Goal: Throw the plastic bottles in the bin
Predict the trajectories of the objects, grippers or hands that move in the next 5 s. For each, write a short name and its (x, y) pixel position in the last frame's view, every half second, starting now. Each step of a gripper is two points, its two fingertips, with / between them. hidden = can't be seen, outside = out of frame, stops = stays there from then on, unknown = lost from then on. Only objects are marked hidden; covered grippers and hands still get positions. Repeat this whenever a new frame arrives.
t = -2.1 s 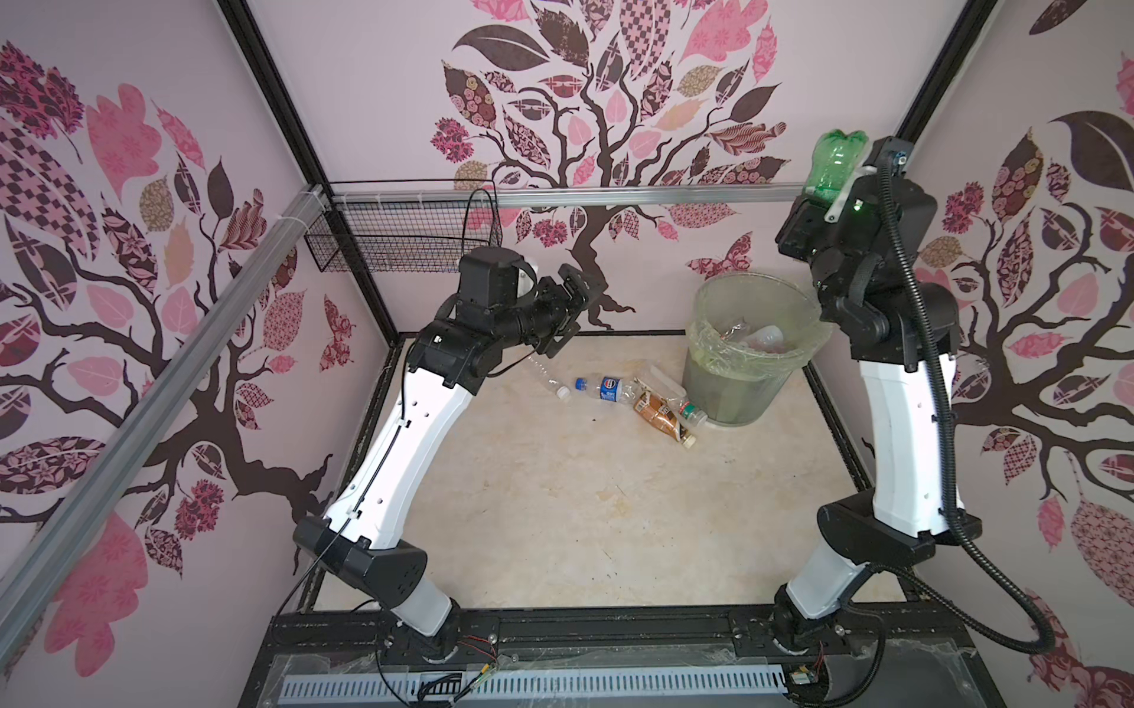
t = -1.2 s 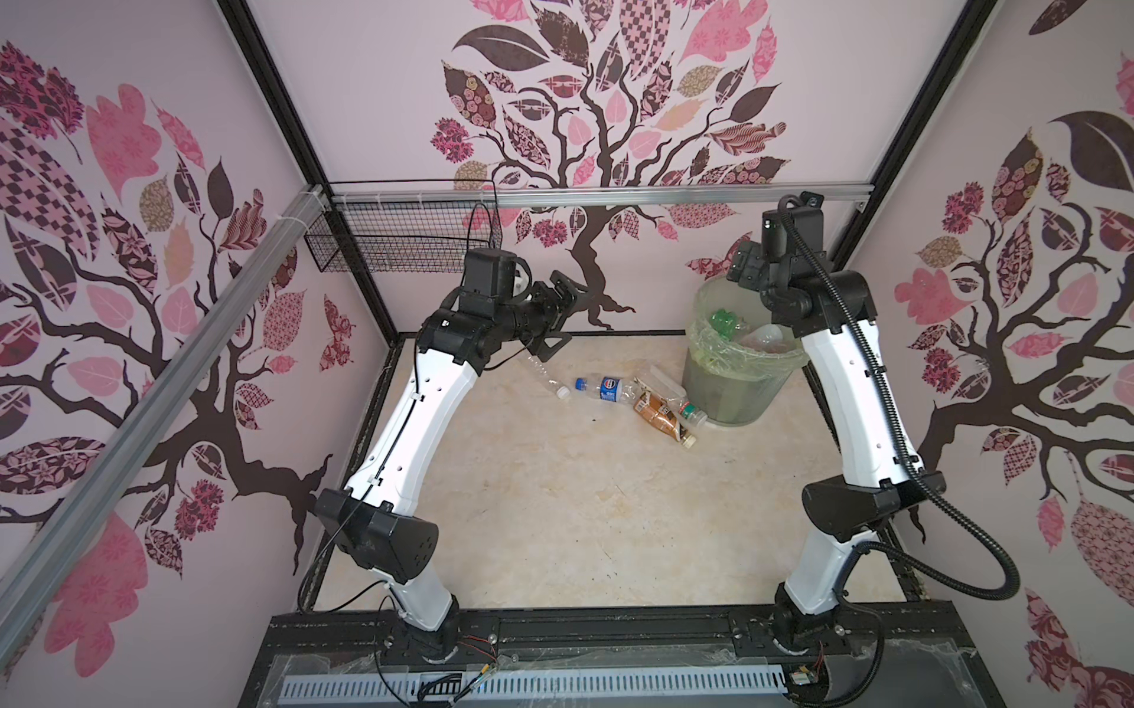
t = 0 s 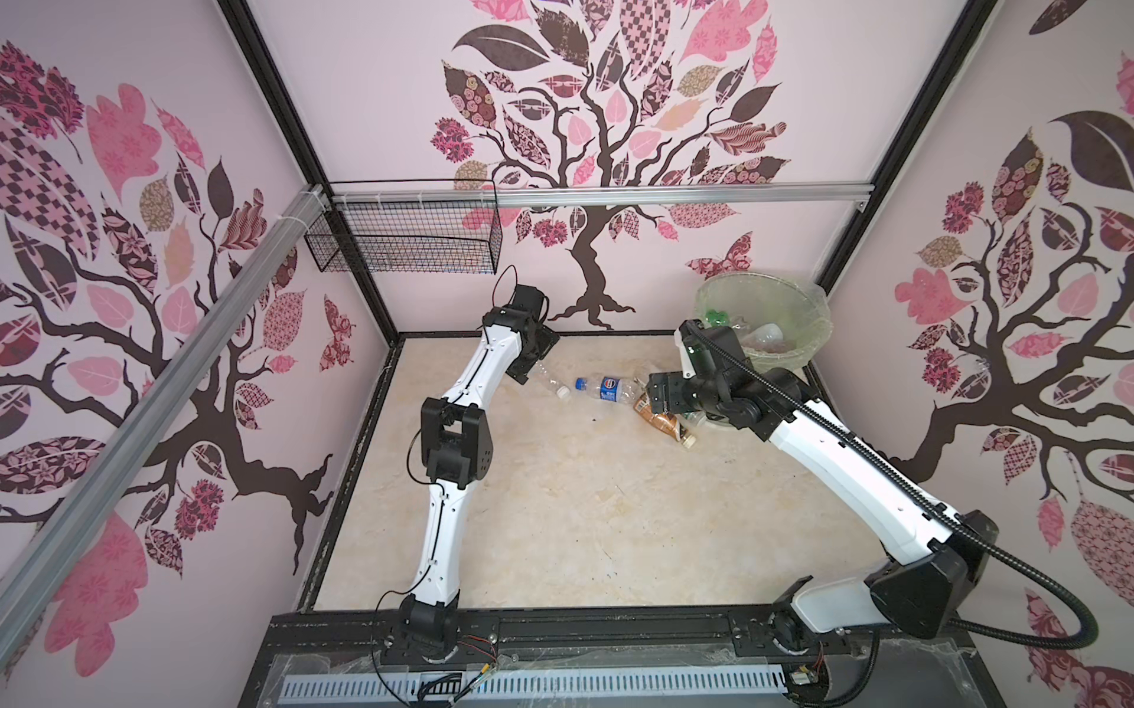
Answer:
clear bottle with white cap: (547, 375) (547, 375) (546, 377) (542, 382) (546, 389) (565, 393) (571, 395) (584, 402) (589, 401) (632, 358) (732, 254)
robot's left gripper: (521, 374)/(545, 344) (521, 377)/(545, 352) (525, 370)/(543, 350) (521, 370)/(533, 360) (524, 382)/(533, 371) (552, 384)/(562, 370) (558, 386)/(569, 372) (574, 393)/(586, 379) (573, 394)/(587, 375) (557, 379)/(578, 338) (576, 320)/(593, 273)
robot's right gripper: (647, 389)/(693, 384) (638, 391)/(683, 385) (614, 384)/(654, 376) (610, 385)/(650, 378) (612, 384)/(652, 381) (592, 377)/(629, 382) (578, 392)/(611, 399) (577, 399)/(602, 406) (579, 398)/(596, 404) (589, 384)/(605, 389) (710, 243)/(732, 252)

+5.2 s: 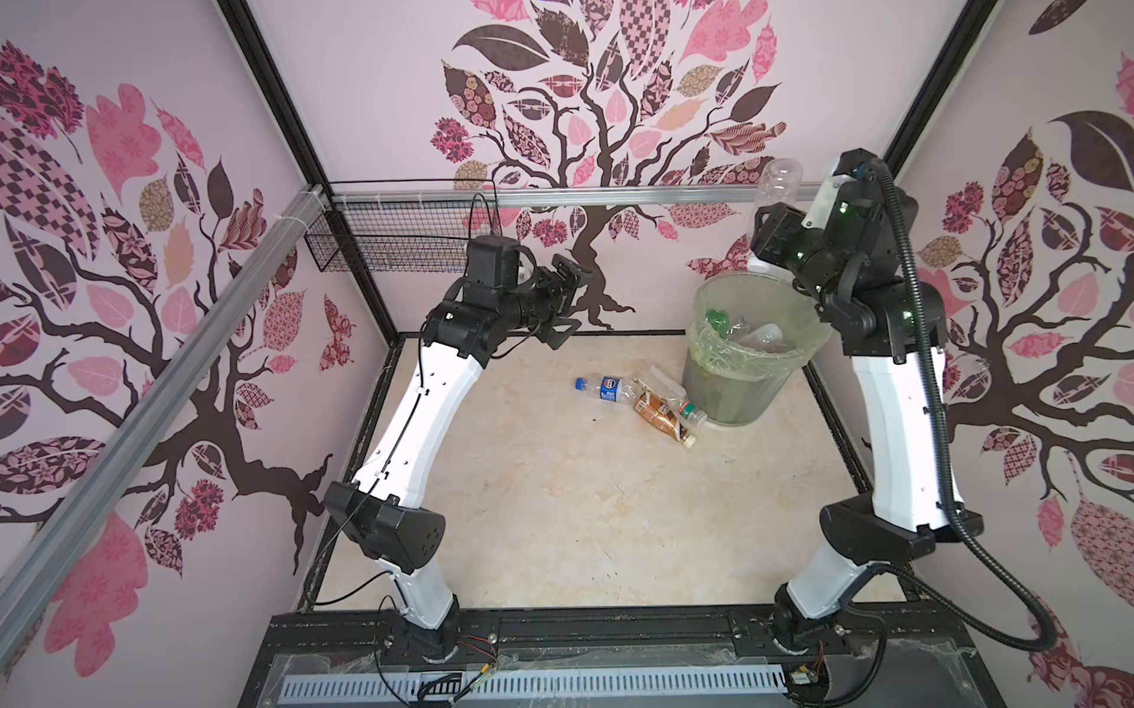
clear bottle with white cap: (773, 212) (762, 333) (767, 335) (770, 337) stops
brown label bottle: (663, 418) (663, 418) (663, 418) (663, 418) (663, 418) (663, 418) (647, 421) (630, 424) hidden (613, 432) (618, 434)
robot's left gripper: (578, 320)/(596, 274) (577, 320)/(594, 274) (584, 328)/(601, 282) (581, 381)/(599, 338) (579, 405)/(595, 362) (578, 413)/(594, 369) (576, 410)/(591, 366) (575, 409)/(589, 364) (561, 412)/(574, 367) (543, 435)/(562, 394) (587, 446)/(619, 422)
robot's right gripper: (758, 212)/(787, 223) (747, 272)/(799, 286) (736, 271)/(791, 285) (651, 384)/(697, 381) (643, 424)/(684, 417) (635, 430)/(673, 419) (629, 447)/(666, 436) (628, 456)/(656, 448) (616, 476)/(636, 468) (608, 465)/(648, 450) (675, 443)/(721, 442)

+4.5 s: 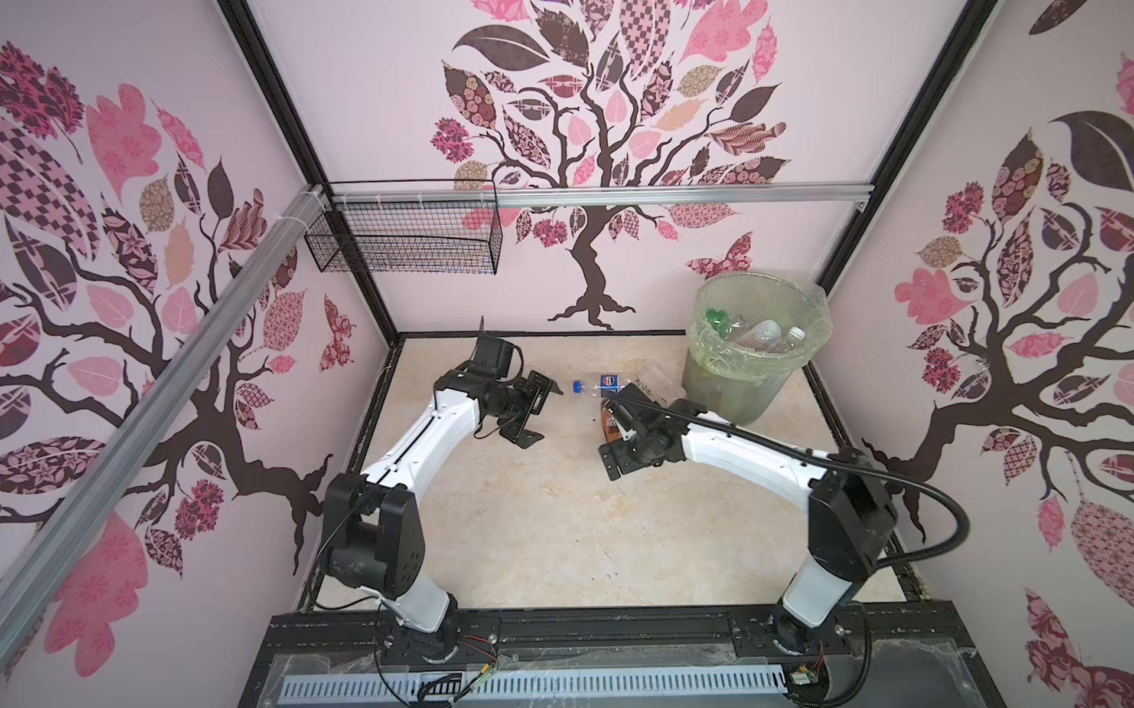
brown label bottle: (613, 432) (618, 434) (618, 434) (618, 434) (615, 422) (615, 418) (619, 418) (621, 417) (620, 415) (619, 413) (641, 387)
robot's left gripper: (543, 435)/(562, 394) (587, 446)/(619, 422) (598, 443)/(628, 436) (609, 457)/(626, 459) (596, 460)/(611, 459) (610, 462)/(624, 461) (615, 460)/(628, 459) (617, 458)/(631, 456) (616, 458)/(630, 456) (611, 454)/(625, 452) (604, 439)/(624, 434)
robot's right gripper: (608, 465)/(648, 450) (675, 443)/(721, 442) (691, 444)/(736, 449) (691, 450)/(736, 455) (683, 442)/(727, 451) (641, 390)/(676, 408) (624, 382)/(654, 402) (615, 386)/(642, 405) (612, 392)/(634, 408) (612, 391)/(629, 404) (619, 381)/(634, 393)

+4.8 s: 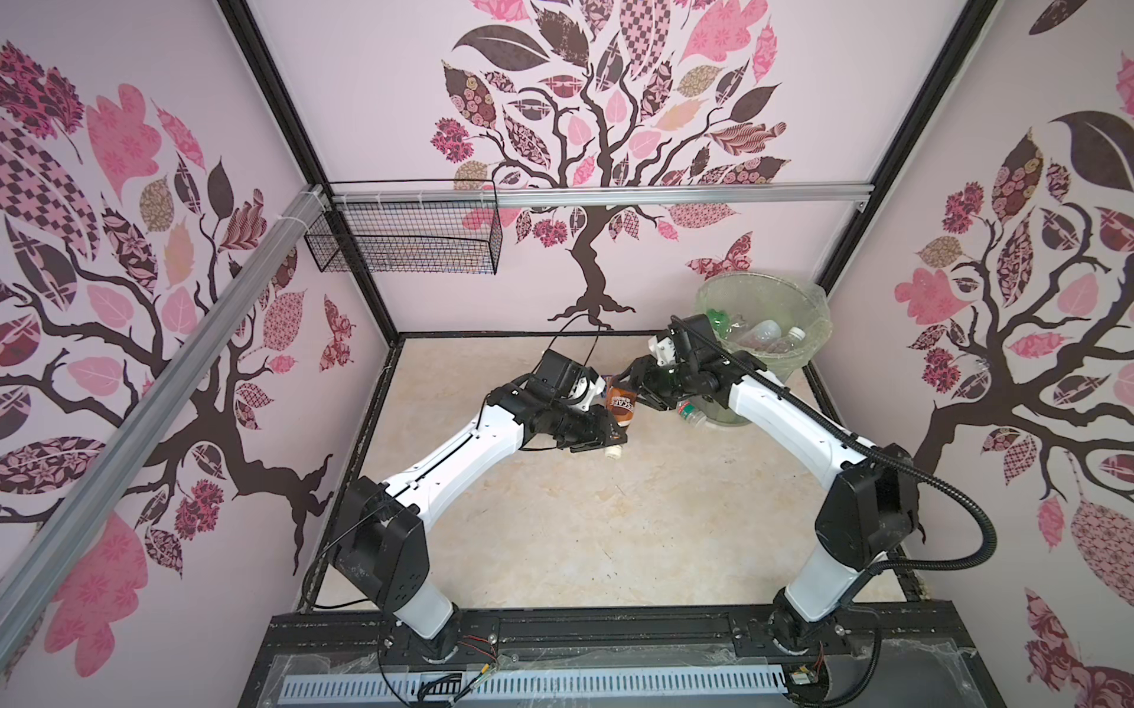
brown label bottle: (618, 412) (675, 349) (731, 285) (785, 232) (791, 269) (757, 333) stops
robot's left gripper: (608, 443)/(626, 440) (597, 412)/(625, 399) (585, 341)/(611, 304) (587, 318)/(613, 278) (582, 330)/(607, 289) (578, 335)/(604, 295) (559, 379)/(590, 342) (531, 406)/(559, 368) (531, 424)/(556, 384) stops
robot's right gripper: (615, 383)/(631, 395) (628, 349)/(643, 361) (693, 247)/(710, 259) (812, 175)/(838, 185) (764, 275)/(812, 284) (791, 232)/(848, 250) (644, 297)/(695, 294) (604, 371)/(644, 362) (588, 368)/(625, 365) (596, 376)/(630, 376) (577, 402)/(612, 399)

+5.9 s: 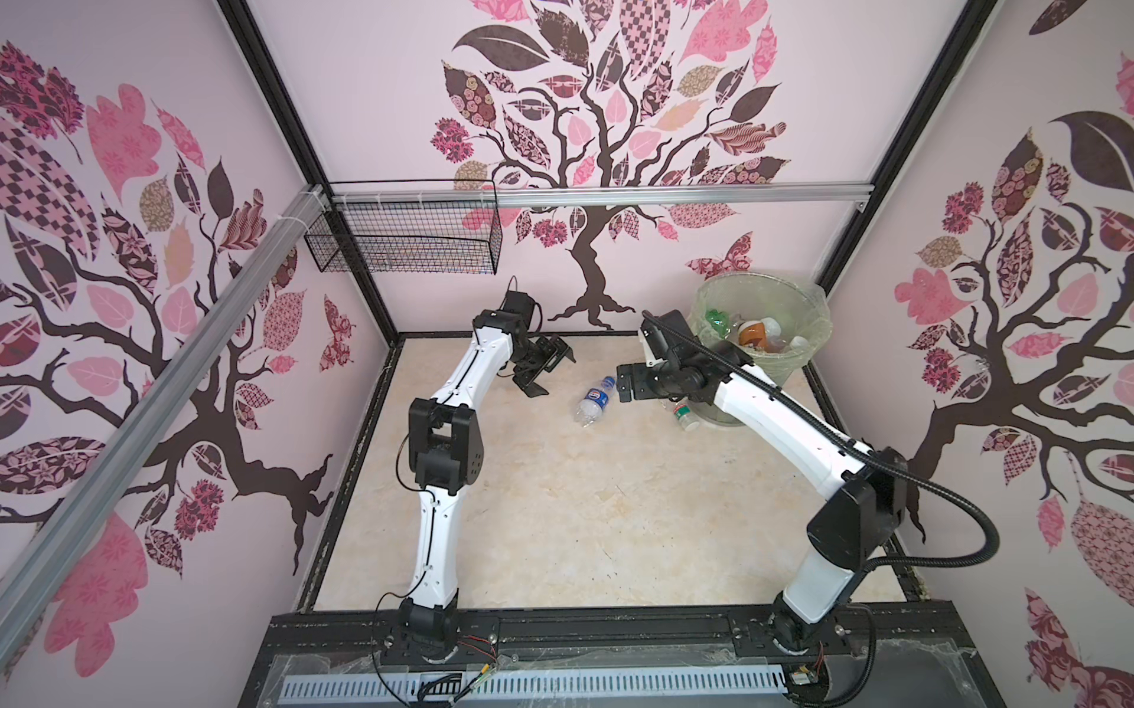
blue label bottle: (595, 400) (595, 400) (595, 400) (595, 400) (595, 400) (595, 399) (594, 375) (596, 344) (608, 356) (616, 379) (623, 384)
robot's left gripper: (546, 390)/(572, 360) (552, 393)/(584, 373) (558, 389)/(594, 381) (570, 391)/(604, 395) (573, 397)/(604, 402) (576, 409)/(600, 413) (585, 397)/(607, 395) (580, 357)/(601, 346) (597, 376)/(618, 368) (607, 400)/(627, 395) (613, 402)/(633, 398)
robot's right gripper: (619, 385)/(662, 382) (641, 397)/(685, 396) (646, 394)/(689, 396) (644, 405)/(687, 408) (649, 404)/(691, 409) (652, 409)/(694, 413) (660, 384)/(702, 392) (640, 338)/(677, 352) (620, 330)/(650, 351) (615, 326)/(637, 347) (615, 339)/(627, 350)

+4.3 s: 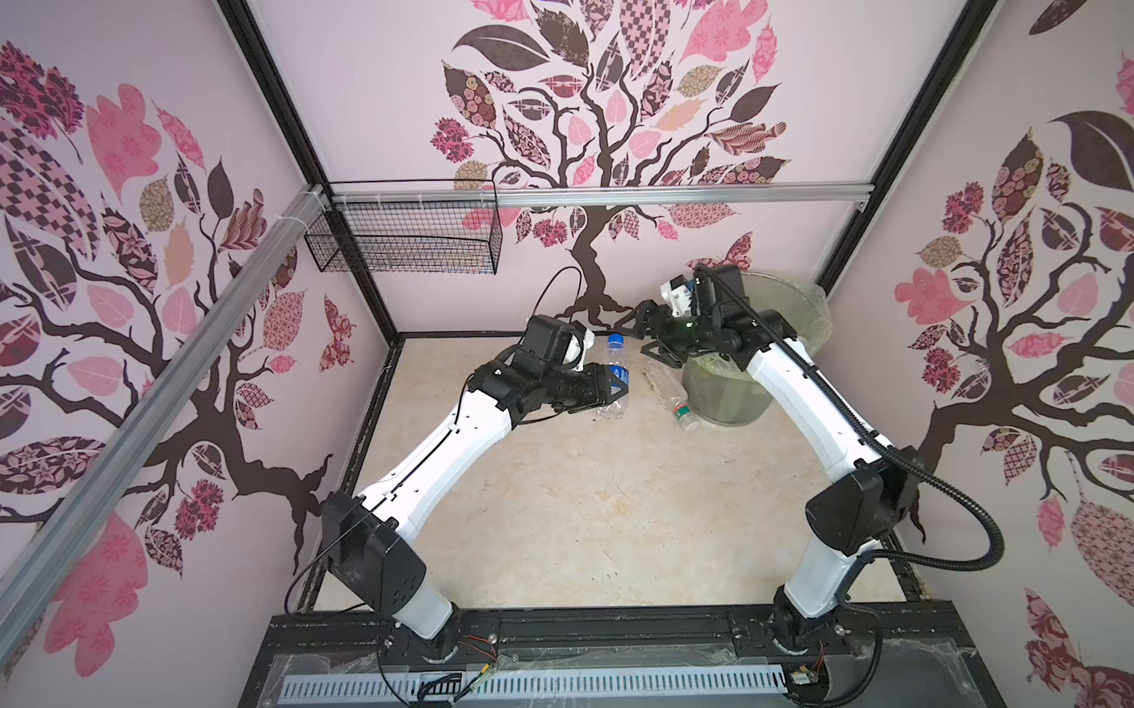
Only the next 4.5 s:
blue label bottle: (613, 377) (622, 383) (626, 386) (626, 395) (650, 344) (734, 286) (790, 270) (751, 331) (744, 330) (736, 329)
robot's left gripper: (605, 396)/(625, 390) (612, 401)/(632, 397) (613, 404)/(634, 399) (612, 411)/(637, 404) (591, 388)/(626, 363) (618, 320)/(651, 289) (620, 323)/(651, 290) (616, 322)/(646, 289) (608, 350)/(639, 317) (555, 389)/(582, 352)
robot's right gripper: (616, 326)/(642, 349) (613, 336)/(630, 351) (615, 343)/(627, 354) (619, 356)/(628, 363) (648, 309)/(658, 315) (750, 238)/(766, 245) (876, 162)/(899, 172) (760, 269)/(812, 282) (751, 244)/(804, 262) (638, 338)/(685, 337)

